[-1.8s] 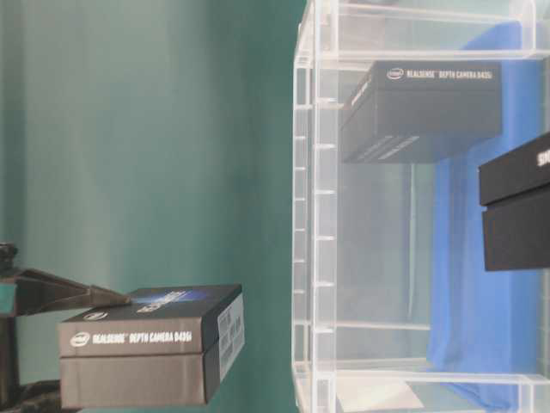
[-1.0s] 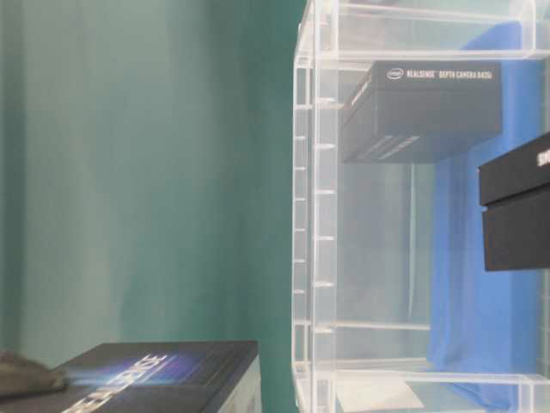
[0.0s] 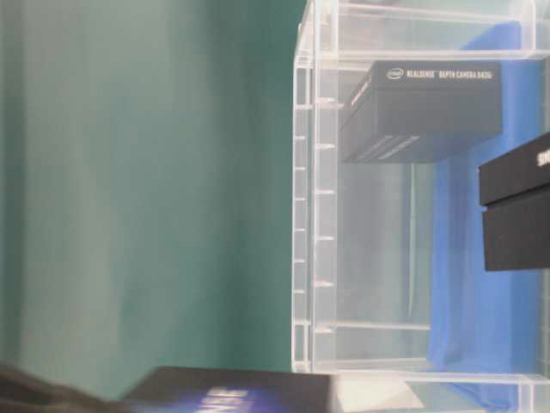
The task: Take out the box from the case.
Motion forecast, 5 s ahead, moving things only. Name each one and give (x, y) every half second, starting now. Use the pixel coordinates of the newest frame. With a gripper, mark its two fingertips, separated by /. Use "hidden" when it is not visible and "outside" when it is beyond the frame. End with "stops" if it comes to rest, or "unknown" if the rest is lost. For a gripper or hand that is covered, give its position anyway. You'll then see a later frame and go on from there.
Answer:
black RealSense camera box: (232, 401) (476, 410) (518, 405) (516, 392) stops
left gripper: (150, 411)/(129, 411) (407, 411)/(386, 411) (519, 411)/(498, 411) (548, 408)/(532, 411) (529, 411)/(507, 411) (381, 411)/(359, 411) outside outside outside outside outside

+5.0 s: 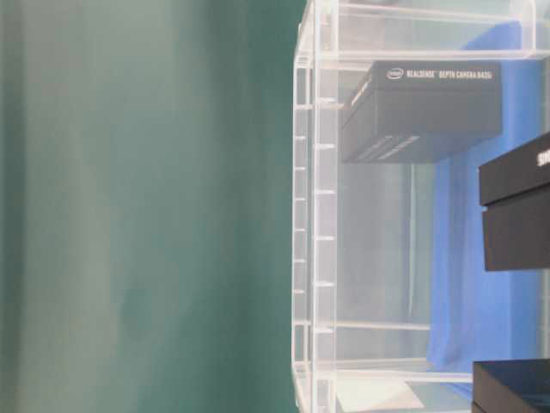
right gripper: outside outside outside outside outside (242, 33)/(249, 0) (253, 132)/(265, 68) (259, 159)/(271, 88) (261, 159)/(273, 88) (277, 154)/(285, 82) (321, 154)/(328, 82)

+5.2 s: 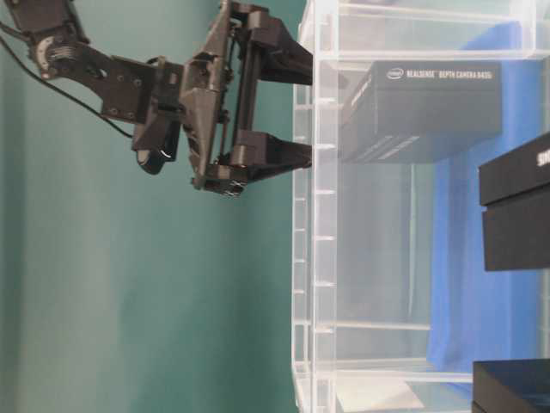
black RealSense camera box: (419, 111) (419, 114) (419, 116) (418, 116) (382, 110) (288, 91) (250, 81) (227, 78) (222, 74) (203, 61) (174, 45)
right gripper: (342, 155)/(348, 83) (372, 161)/(380, 91) (387, 162)/(394, 93) (385, 157)/(391, 95) (346, 151)/(352, 91) (248, 133)/(255, 69) (208, 125)/(216, 60) (184, 123)/(192, 57) (178, 120)/(186, 53) (154, 106)/(162, 36) (114, 83)/(123, 7)

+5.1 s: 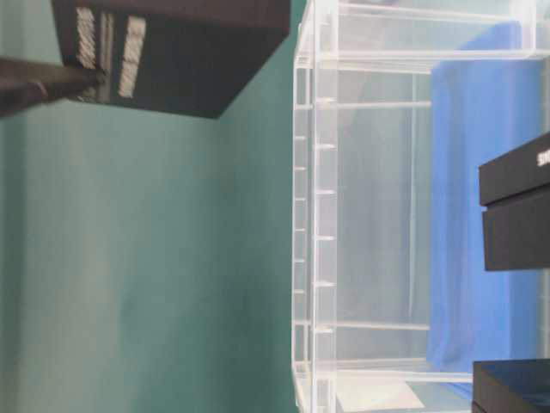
black RealSense camera box: (168, 41) (129, 19) (253, 14) (422, 10) (491, 7) (507, 7) (519, 7) (517, 13) stops
right gripper: (104, 77)/(113, 0) (47, 2)/(62, 0) (183, 1)/(198, 0) (362, 1)/(376, 0) (447, 0)/(460, 0) (455, 0)/(467, 0) (425, 0)/(437, 0) (391, 0)/(404, 0) outside outside outside

